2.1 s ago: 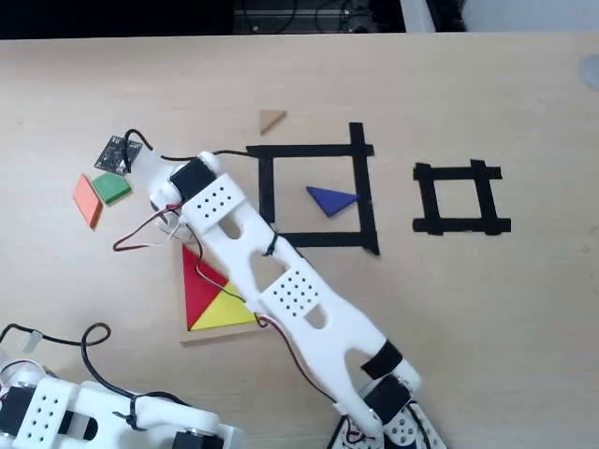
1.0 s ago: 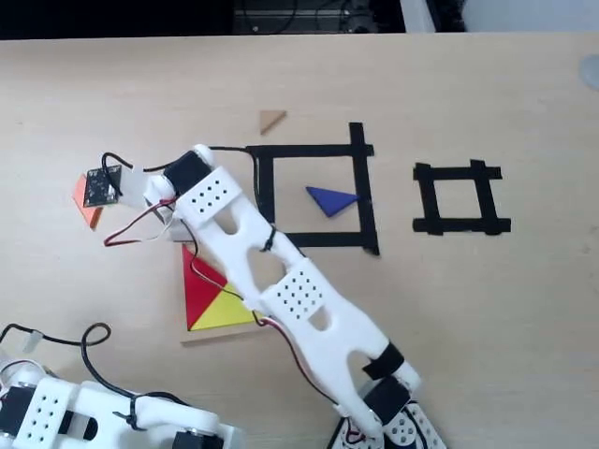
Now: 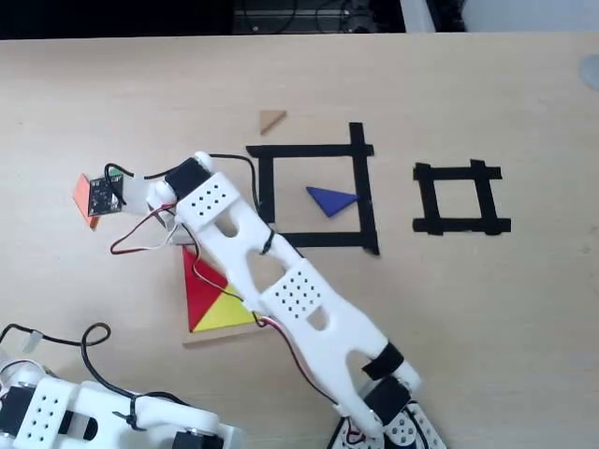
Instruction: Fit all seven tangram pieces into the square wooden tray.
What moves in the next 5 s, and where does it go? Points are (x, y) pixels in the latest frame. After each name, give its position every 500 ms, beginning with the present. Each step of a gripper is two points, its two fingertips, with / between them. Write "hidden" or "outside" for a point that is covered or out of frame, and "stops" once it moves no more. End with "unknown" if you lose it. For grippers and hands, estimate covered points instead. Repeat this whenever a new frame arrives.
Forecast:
square wooden tray: (230, 283) (238, 288) (242, 291) stops
large red triangle: (201, 287) (209, 293) (213, 297) stops
large yellow triangle: (234, 311) (244, 313) (250, 315) stops
right gripper: (197, 241)/(198, 210) (197, 244)/(197, 212) (201, 240)/(201, 209) (209, 224)/(211, 198) (215, 211)/(219, 188) (212, 211)/(219, 189) (208, 210)/(220, 189) (205, 210)/(221, 190) (208, 211)/(224, 191) (210, 213)/(225, 192) (210, 216)/(224, 194)

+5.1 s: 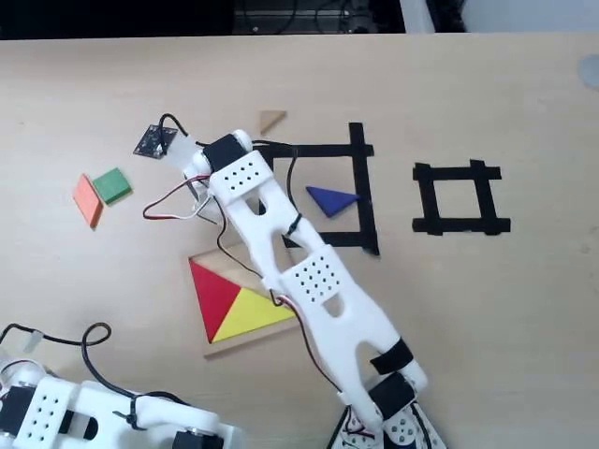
right gripper: (210, 217)/(224, 195) (206, 222)/(217, 198) (206, 223)/(217, 200) (207, 224)/(216, 201) (207, 225)/(215, 203) (209, 225)/(216, 204) (210, 225)/(216, 206) (209, 217)/(214, 198) (219, 222)/(223, 205) (240, 249)/(242, 233) (246, 265)/(248, 248)

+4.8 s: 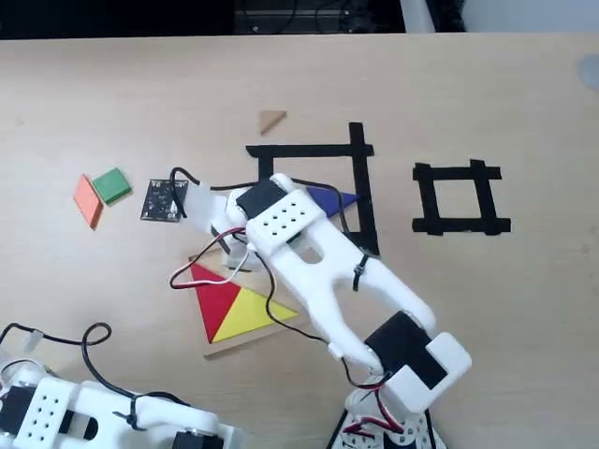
left gripper: (37, 402)/(39, 412) (37, 402)/(39, 412) (37, 402)/(39, 412) (37, 402)/(39, 412) (47, 362)/(38, 379) (134, 274)/(105, 286) (224, 268)/(193, 262) (237, 271)/(213, 265) (249, 269)/(228, 264) (250, 268)/(231, 262) (248, 264)/(229, 259)
right gripper: (247, 263)/(249, 246) (246, 268)/(246, 251) (244, 273)/(242, 256) (242, 279)/(239, 261) (233, 279)/(231, 256) (291, 223)/(310, 206) (355, 228)/(385, 222) (350, 245)/(380, 239) stops

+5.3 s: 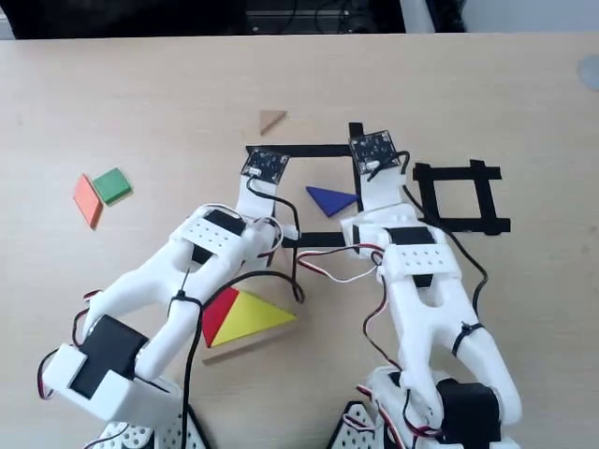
green square: (111, 186) (111, 186) (111, 186) (111, 186) (111, 186) hidden hidden hidden (111, 186) (129, 185) (152, 184)
left gripper: (247, 262)/(228, 257) (250, 267)/(232, 260) (246, 268)/(229, 260) (224, 261)/(207, 255) (222, 247)/(204, 242) (149, 204)/(125, 201) (127, 189)/(100, 188) (121, 184)/(94, 185) (115, 178)/(87, 182) (135, 181)/(107, 180) (162, 185)/(134, 179)

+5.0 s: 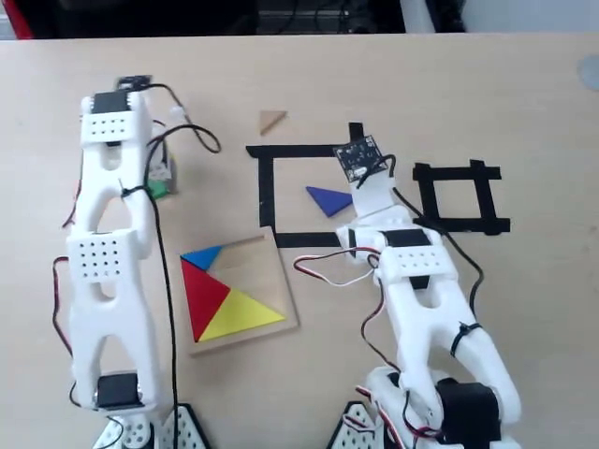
green square: (152, 184) (158, 188) (165, 191) (169, 193) (169, 194) (169, 195) (169, 195) (171, 194) (193, 219) (237, 264) (250, 269)
left gripper: (162, 185)/(134, 179) (163, 189)/(136, 176) (165, 192)/(139, 174) (168, 197)/(143, 176) (172, 204)/(149, 184) (173, 205)/(151, 185) (172, 203)/(153, 185) (174, 201)/(156, 185) (175, 191)/(160, 178) (174, 177)/(162, 168) (175, 177)/(164, 167)

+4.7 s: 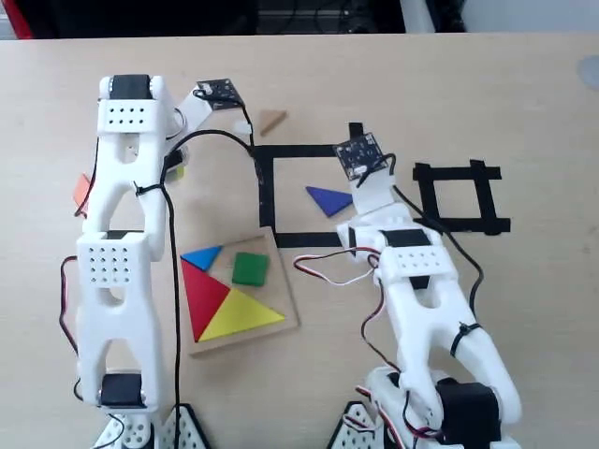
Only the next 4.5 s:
left gripper: (175, 177)/(164, 167) (175, 177)/(164, 167) (176, 177)/(164, 167) (176, 177)/(164, 167) (179, 178)/(167, 168) (186, 180)/(174, 171) (212, 190)/(199, 181) (240, 228)/(224, 223) (243, 246)/(225, 242) (255, 255)/(237, 251)
right gripper: (348, 251)/(378, 242) (348, 251)/(378, 242) (348, 253)/(378, 244) (348, 253)/(378, 244) (348, 253)/(378, 244) (348, 253)/(378, 244) (348, 253)/(378, 244) (348, 253)/(378, 244) (370, 247)/(400, 243) (378, 244)/(409, 241)

